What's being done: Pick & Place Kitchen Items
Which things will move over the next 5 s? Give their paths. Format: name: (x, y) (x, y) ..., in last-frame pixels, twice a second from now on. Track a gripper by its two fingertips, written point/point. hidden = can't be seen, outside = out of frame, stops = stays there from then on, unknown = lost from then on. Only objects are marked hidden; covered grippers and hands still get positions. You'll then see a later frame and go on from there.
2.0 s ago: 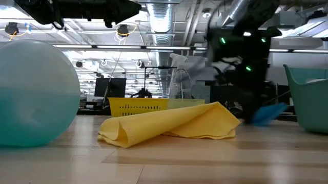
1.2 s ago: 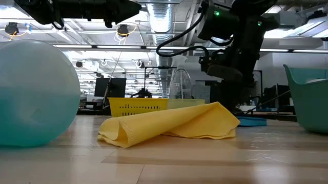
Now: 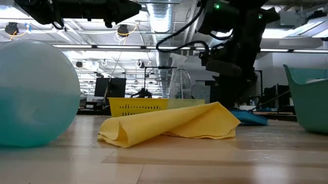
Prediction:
blue sponge: (247, 117) (229, 110) (228, 105) (231, 118) (232, 123) (232, 123) (232, 123) (232, 122) (229, 117) (225, 96) (207, 84)
robot's right gripper: (221, 110)/(226, 109) (210, 97)/(214, 97) (209, 87)/(214, 87) (222, 91)/(226, 90) (232, 113)/(235, 110) (230, 118)/(233, 115) (229, 133)/(232, 129) (227, 131)/(228, 130) (225, 124)/(225, 124) (230, 84)/(230, 84) (210, 74)/(210, 74)

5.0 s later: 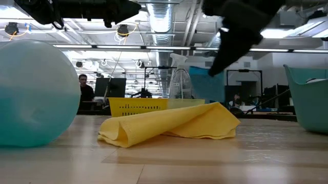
blue sponge: (207, 84) (183, 66) (165, 44) (174, 31) (183, 25) (181, 27) (178, 29) (177, 29) (176, 31) (175, 43) (166, 54)
robot's left gripper: (139, 12)/(141, 9) (120, 31)/(127, 28) (116, 28)/(122, 28) (129, 16)/(129, 9) (153, 28)/(152, 23) (165, 31)/(164, 22) (169, 30)/(168, 21) (168, 29)/(168, 27) (168, 28)/(168, 28) (165, 37)/(165, 37) (157, 54)/(157, 54)
robot's right gripper: (210, 74)/(210, 74) (180, 57)/(180, 57) (166, 29)/(166, 29) (213, 9)/(213, 9) (207, 29)/(207, 29) (203, 31)/(203, 31) (196, 30)/(196, 30) (193, 29)/(193, 29) (187, 22)/(186, 21) (191, 16)/(193, 4) (214, 14)/(224, 10)

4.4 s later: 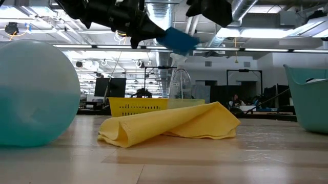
blue sponge: (177, 41) (168, 52) (158, 63) (149, 75) (139, 85) (140, 92) (141, 96) (140, 98) (140, 107) stops
robot's left gripper: (166, 35)/(166, 35) (159, 50)/(159, 50) (146, 67)/(147, 66) (136, 67)/(136, 66) (126, 72)/(126, 72) (130, 88)/(131, 88) (129, 91)/(132, 89) (126, 93)/(134, 86) (124, 90)/(133, 84) (130, 64)/(137, 60) (130, 54)/(136, 49)
robot's right gripper: (188, 15)/(188, 6) (212, 15)/(222, 10) (223, 14)/(234, 11) (223, 12)/(233, 8) (222, 14)/(233, 9) (222, 15)/(232, 10) (222, 15)/(233, 10) (223, 17)/(233, 11) stops

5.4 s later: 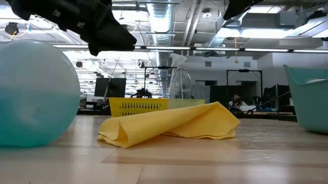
robot's left gripper: (135, 48)/(137, 43) (135, 46)/(137, 41) (133, 22)/(130, 13) (114, 22)/(99, 4) (110, 16)/outside outside outside (19, 49)/outside outside outside outside
robot's right gripper: (224, 19)/(233, 13) (224, 20)/(234, 14) (225, 21)/(234, 15) (226, 23)/(234, 17) (226, 23)/(235, 17) (227, 24)/(235, 18) (227, 25)/(236, 19) stops

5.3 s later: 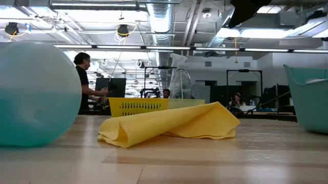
spray bottle with teal liquid: (26, 94) (34, 96) (50, 91) (66, 62) (92, 31) (100, 20) (103, 15) (111, 11) (139, 11) (161, 11) (175, 20)
yellow cloth: (169, 124) (169, 124) (173, 126) (176, 126) stops
robot's left gripper: outside outside outside outside outside (42, 41)/(29, 23) (72, 44)/(62, 34) (93, 30)/(85, 29) (107, 27)/(102, 35) (125, 2)/(122, 12) (144, 6)/(138, 15)
robot's right gripper: (229, 27)/(236, 21) (229, 27)/(236, 21) (229, 27)/(236, 21) (229, 27)/(236, 21) (228, 27)/(236, 20) (227, 25)/(235, 18) (228, 22)/(235, 15) (231, 14)/(239, 9) outside outside outside

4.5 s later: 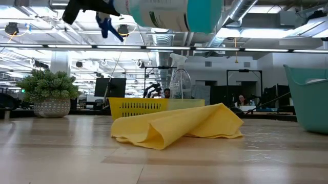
spray bottle with teal liquid: (161, 11) (175, 20) (188, 29) (198, 39) (194, 51) (190, 63) (188, 71) (190, 75) (198, 70) stops
robot's left gripper: (125, 2)/(122, 12) (144, 6)/(138, 15) outside outside/(174, 4) outside (188, 3)/(181, 11) (184, 26)/(177, 32) (189, 25)/(181, 34) (190, 7)/(177, 24) outside outside

